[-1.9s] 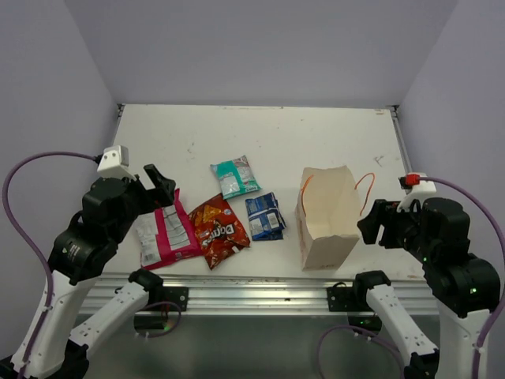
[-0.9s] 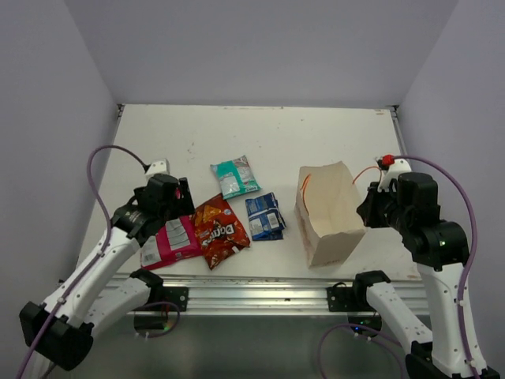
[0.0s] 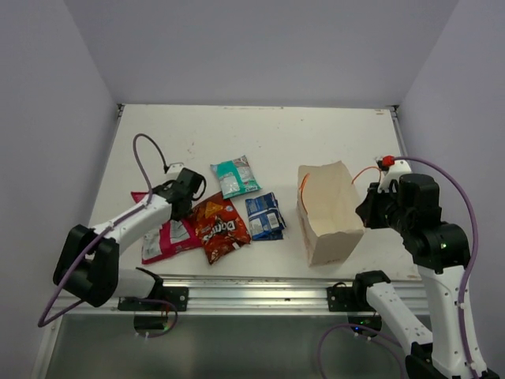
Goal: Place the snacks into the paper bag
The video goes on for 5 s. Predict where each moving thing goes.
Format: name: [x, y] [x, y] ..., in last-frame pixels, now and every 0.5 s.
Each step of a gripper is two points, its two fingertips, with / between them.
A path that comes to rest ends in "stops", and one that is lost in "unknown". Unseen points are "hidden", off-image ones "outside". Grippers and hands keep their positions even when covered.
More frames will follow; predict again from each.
pink snack bag: [166, 222] [249, 100] [354, 145] [347, 170] [340, 178] [329, 206] [327, 215] [326, 218] [325, 220] [327, 221] hidden
red Doritos bag: [218, 227] [218, 227] [218, 227] [218, 227] [218, 227] [218, 227] [218, 227] [220, 228] [252, 170] [316, 190] [337, 207]
paper bag with orange handles: [329, 213] [329, 213] [331, 214] [332, 216] [334, 218] [333, 218] [332, 218] [332, 219] [333, 220] [335, 221] [336, 223]
robot's left gripper: [175, 210]/[175, 210] [226, 70]/[226, 70] [372, 151]/[372, 151] [342, 171]/[342, 171] [342, 171]/[342, 171] [338, 155]/[366, 169] [208, 181]/[235, 174] [199, 239]/[223, 234] [231, 198]/[231, 198] [321, 167]/[321, 167] [328, 210]/[328, 210]
robot's right gripper: [358, 208]/[358, 208] [358, 208]/[358, 208] [360, 211]/[360, 211] [362, 216]/[362, 216] [359, 218]/[359, 218] [357, 219]/[357, 219] [357, 220]/[357, 220] [359, 221]/[359, 221] [359, 221]/[359, 221] [361, 220]/[361, 220] [363, 221]/[363, 221]

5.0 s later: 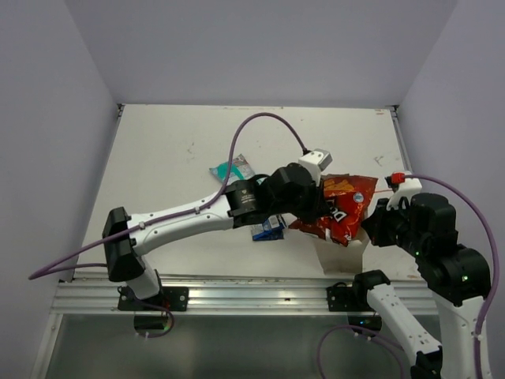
red Doritos bag: [337, 208] [324, 212] [331, 212] [331, 215] [328, 217] [326, 216] [325, 215] [324, 213] [325, 215] [335, 224] [334, 224]
teal snack pouch: [237, 177] [237, 177] [237, 177] [237, 177] [237, 177] [237, 177] [240, 175] [269, 159] [312, 180] [321, 226] [317, 228]
robot's left gripper: [328, 209]/[329, 209] [311, 218]/[311, 218] [322, 221]/[322, 221] [324, 220]/[331, 225] [251, 130]/[285, 136] [223, 157]/[250, 156] [219, 179]/[241, 175] [243, 165]/[244, 165] [311, 181]/[312, 181] [325, 221]/[330, 224] [253, 174]/[285, 179]

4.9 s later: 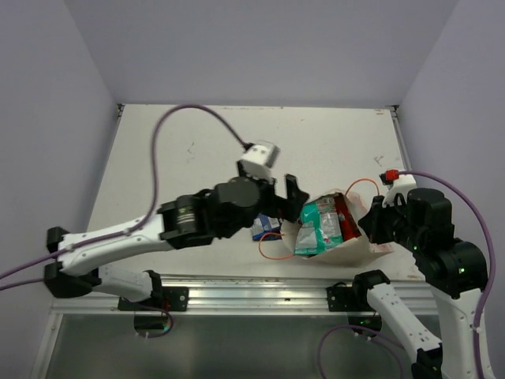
red Doritos bag: [334, 223] [332, 225] [332, 225] [332, 225] [332, 225] [334, 226] [339, 228] [343, 228] [346, 228] [344, 228] hidden
teal snack pouch: [319, 227] [309, 238] [309, 238] [309, 238] [309, 238] [310, 239] [315, 241] [318, 243] [320, 250] [315, 245] [311, 238]
blue snack bag: [265, 216] [266, 216] [271, 215] [278, 178] [306, 193] [323, 220] [332, 229] [338, 234] [341, 238] [342, 232] [340, 229]
paper bag with orange handles: [337, 228] [339, 231] [339, 231] [339, 231] [339, 231] [340, 231] [347, 232] stops
robot's left gripper: [277, 182]/[308, 193] [237, 215]/[264, 216] [255, 224]/[276, 224] [253, 213]/[253, 213] [300, 201]/[300, 201] [311, 228]/[311, 228] [321, 239]/[321, 239] [334, 250]/[334, 250] [344, 257]/[344, 257] [344, 246]/[344, 246] [333, 226]/[356, 240]

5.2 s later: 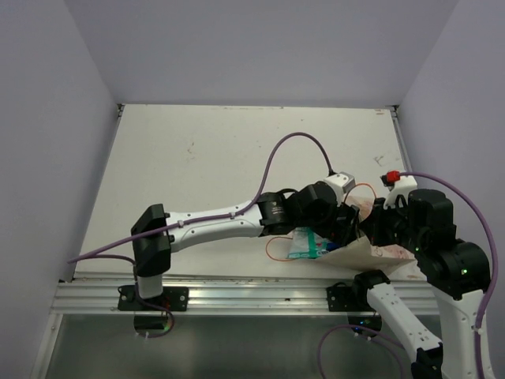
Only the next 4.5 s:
red Doritos bag: hidden hidden hidden hidden hidden [295, 217] [278, 205] [276, 208] stops
teal snack pouch: [310, 236] [310, 238] [309, 238] [309, 239] [298, 222] [294, 197] [282, 190] [285, 196] stops
blue snack bag: [339, 230] [336, 228] [335, 227] [335, 227] [328, 219] [310, 207] [295, 201] [294, 206] stops
paper bag with orange handles: [351, 235] [351, 235] [351, 235] [351, 235] [328, 227] [301, 219] [281, 206] stops
robot's left gripper: [330, 222]/[355, 237] [284, 220]/[310, 233] [261, 240]/[288, 248] [273, 249]/[273, 249] [279, 207]/[279, 207] [262, 173]/[262, 173] [249, 151]/[249, 151] [238, 162]/[246, 161] [225, 140]/[249, 136] [157, 119]/[186, 109]
robot's right gripper: [362, 222]/[362, 222] [360, 223]/[360, 223] [359, 221]/[359, 221] [359, 221]/[359, 221] [355, 218]/[355, 218] [338, 206]/[338, 206] [308, 202]/[308, 202] [301, 203]/[304, 202] [308, 187]/[319, 183] [353, 179]/[377, 178]

